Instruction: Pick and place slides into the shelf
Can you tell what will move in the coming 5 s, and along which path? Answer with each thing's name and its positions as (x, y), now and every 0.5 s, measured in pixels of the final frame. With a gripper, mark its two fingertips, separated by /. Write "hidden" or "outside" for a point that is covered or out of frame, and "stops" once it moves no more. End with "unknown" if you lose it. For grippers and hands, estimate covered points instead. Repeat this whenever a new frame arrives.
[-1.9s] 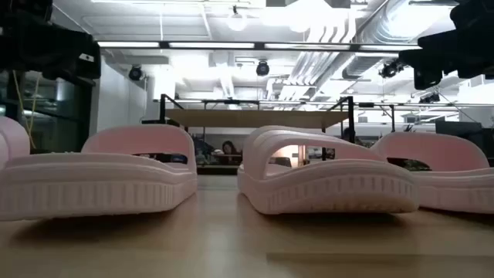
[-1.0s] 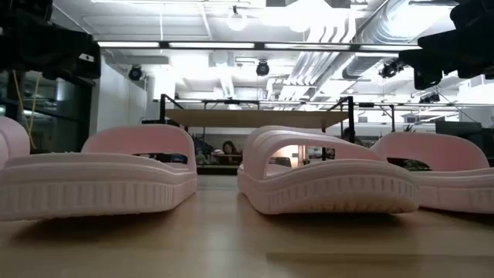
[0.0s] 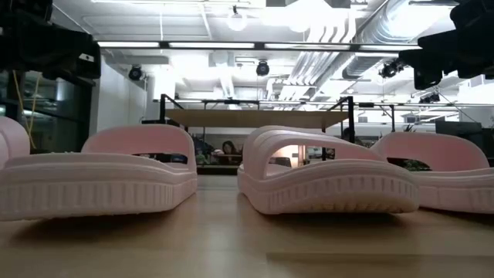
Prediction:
robot's left gripper: (88, 39)/(88, 39) (88, 39)/(88, 39) (88, 39)/(88, 39) (88, 39)/(88, 39) (88, 39)/(88, 39) (88, 39)/(87, 39) (88, 36)/(88, 36) (89, 30)/(89, 30) (103, 36)/(98, 32) (118, 40)/(102, 24) outside
robot's right gripper: (416, 44)/(399, 55) (416, 44)/(399, 55) (416, 44)/(399, 55) (416, 44)/(399, 55) (413, 46)/(397, 55) (414, 48)/(398, 53) (414, 48)/(398, 53) (416, 46)/(399, 54) (415, 36)/(399, 45) (417, 10)/(401, 22) outside/(405, 10)

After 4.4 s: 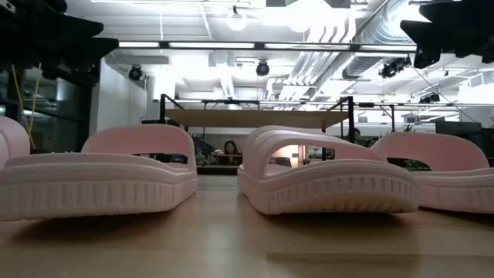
robot's left gripper: (117, 43)/(103, 30) outside (112, 2)/outside (113, 7)/outside (116, 14)/outside (116, 17)/outside (116, 14)/outside (115, 17)/outside (116, 19)/(104, 2) stops
robot's right gripper: (417, 10)/(400, 23) outside/(404, 16) outside outside outside outside (379, 35)/(370, 32) (426, 100)/(411, 91) (442, 129)/(424, 114) (427, 129)/(412, 114) (420, 125)/(407, 110)

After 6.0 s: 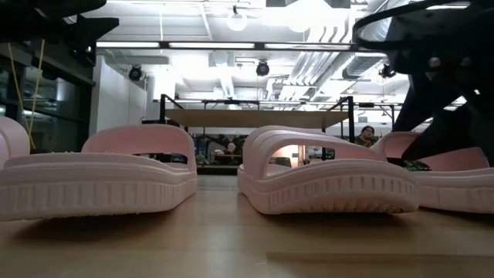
pink slide sandal: (444, 173) (444, 173) (444, 170) (443, 166) (442, 163) (440, 158) (435, 118) (423, 85) (406, 69) (387, 56) (373, 66)
robot's right gripper: (404, 156)/(395, 135) (399, 157)/(391, 137) (398, 154)/(394, 143) (398, 149)/(398, 149) (396, 147)/(396, 147) (406, 139)/(406, 139) (393, 107)/(393, 107) (381, 85)/(381, 85) (362, 70)/(362, 70) (353, 65)/(353, 65) (344, 70)/(344, 70)

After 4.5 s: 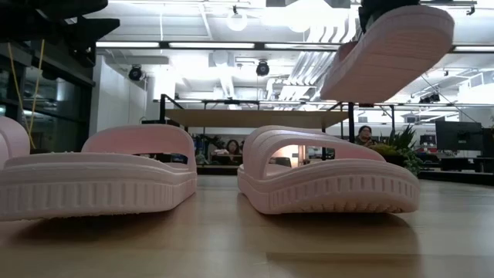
pink slide sandal: (387, 56) (373, 66) (342, 36) (333, 37) (324, 55) (316, 73) (315, 89) (317, 97) (320, 98) stops
robot's left gripper: (118, 22)/(107, 6) (119, 22)/(108, 6) (119, 22)/(108, 6) (121, 26)/(113, 13) stops
robot's right gripper: (353, 65)/(353, 65) (344, 70)/(344, 70) (319, 40)/(319, 40) (316, 28)/(316, 28) (306, 61)/(306, 61) (306, 71)/(306, 71) (303, 95)/(303, 95) (305, 101)/(305, 101) (309, 104)/(309, 104) stops

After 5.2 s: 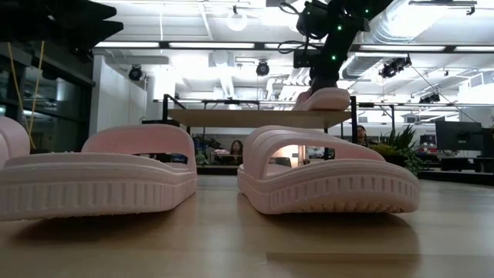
robot's left gripper: (122, 26)/(116, 14) (122, 26)/(116, 14) (122, 26)/(116, 14) (122, 26)/(116, 14) (122, 26)/(116, 14) (122, 26)/(116, 14) (120, 27)/(111, 12) (107, 28)/(90, 6) (109, 30)/(91, 6) (106, 70)/(87, 48) (113, 92)/(97, 72)
robot's right gripper: (308, 109)/(308, 105) (309, 110)/(308, 106) (310, 99)/(310, 96) (313, 97)/(313, 94) (311, 87)/(311, 85) (297, 69)/(298, 70) (282, 40)/(282, 44) (278, 20)/(277, 28) (266, 31)/(265, 39) (268, 28)/(267, 34) (268, 28)/(267, 34)

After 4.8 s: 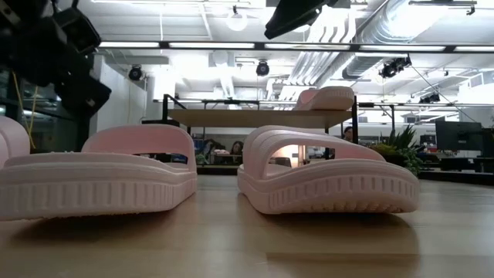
pink slide sandal: (103, 175) (103, 175) (103, 175) (103, 175) (103, 175) (103, 176) (103, 177) (103, 179) (102, 185) (99, 190) (100, 185)
robot's left gripper: (108, 93)/(92, 74) (117, 99)/(101, 79) (125, 105)/(110, 85) (133, 123)/(121, 104) (142, 141)/(133, 123) (153, 154)/(143, 136) (149, 161)/(137, 142) (144, 160)/(130, 139) (138, 155)/(130, 143) (133, 144)/(133, 143) (150, 109)/(150, 109)

